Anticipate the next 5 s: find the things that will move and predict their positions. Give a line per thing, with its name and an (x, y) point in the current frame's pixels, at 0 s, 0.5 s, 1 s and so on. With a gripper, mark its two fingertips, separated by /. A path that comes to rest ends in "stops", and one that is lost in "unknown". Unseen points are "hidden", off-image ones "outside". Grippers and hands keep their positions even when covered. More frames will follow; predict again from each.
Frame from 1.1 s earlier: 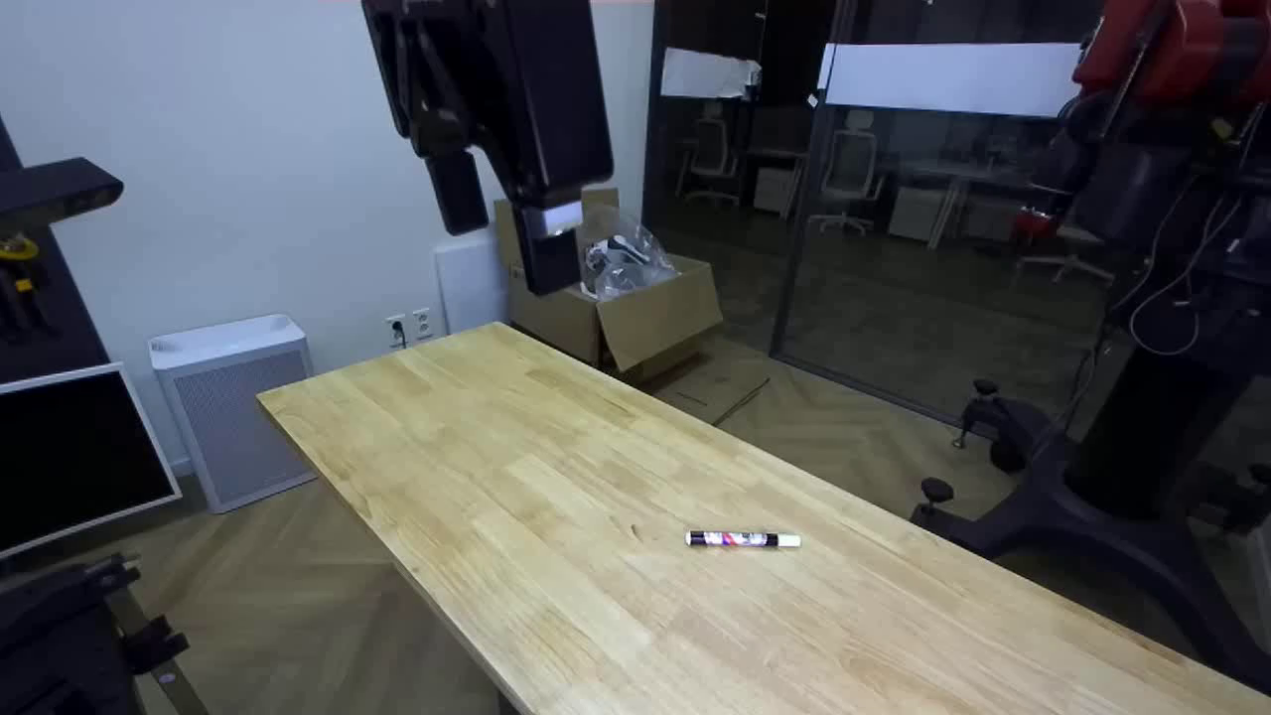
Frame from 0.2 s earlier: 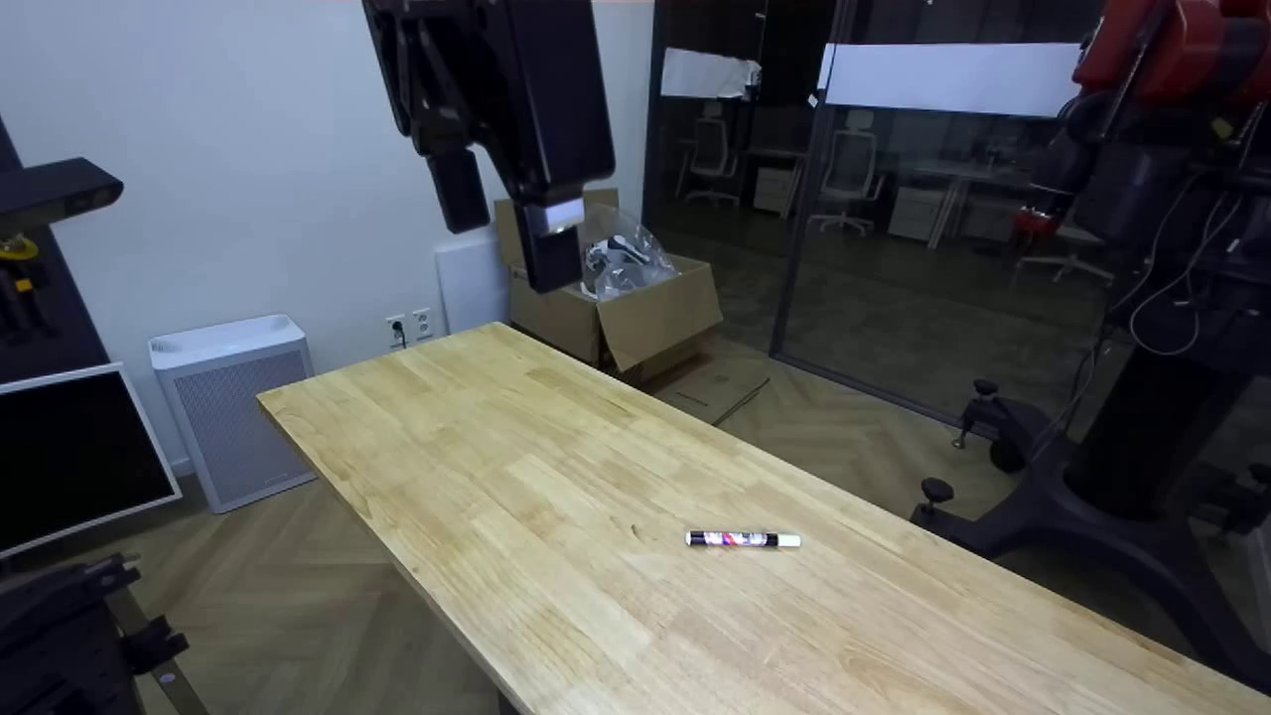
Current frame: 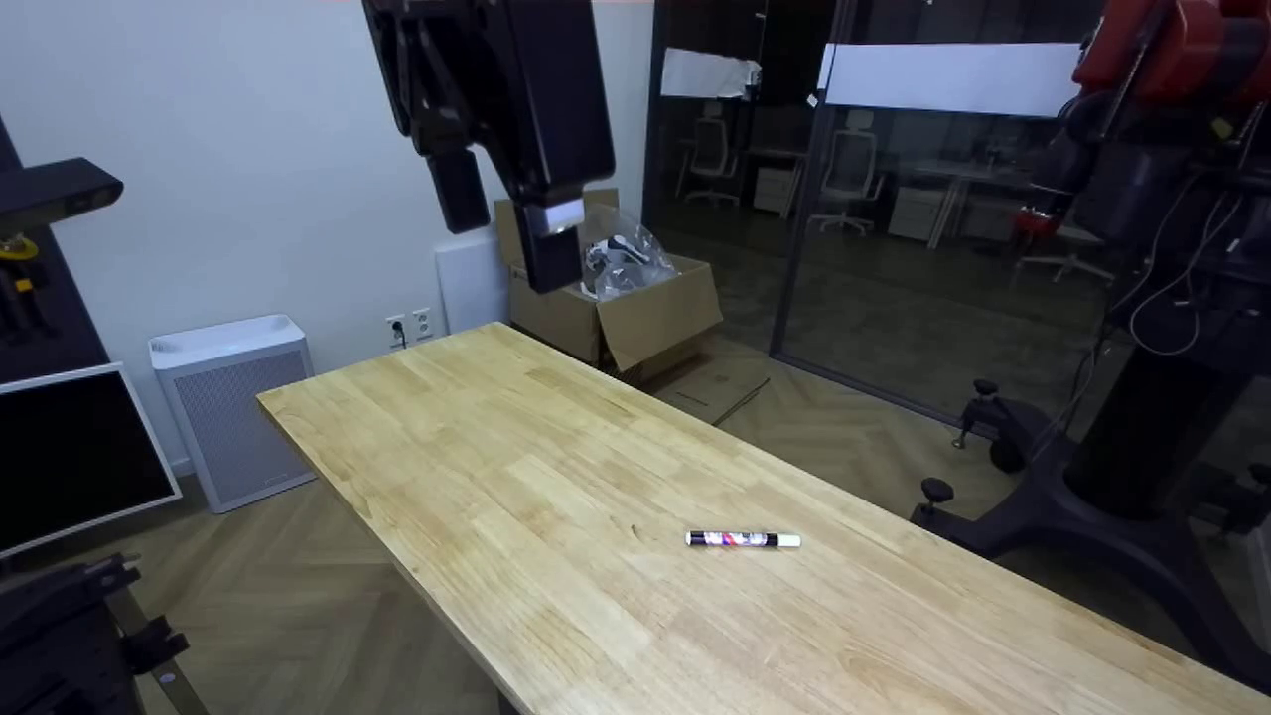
gripper: (561, 277)/(477, 226) (668, 349)/(581, 285) (811, 457)/(729, 393) (757, 456)/(703, 411) (760, 456)/(707, 411) (771, 485)/(739, 434) (779, 527)/(761, 472) (752, 558)/(740, 505) (759, 575)/(744, 521) (773, 580)/(754, 525) (774, 565)/(763, 536)

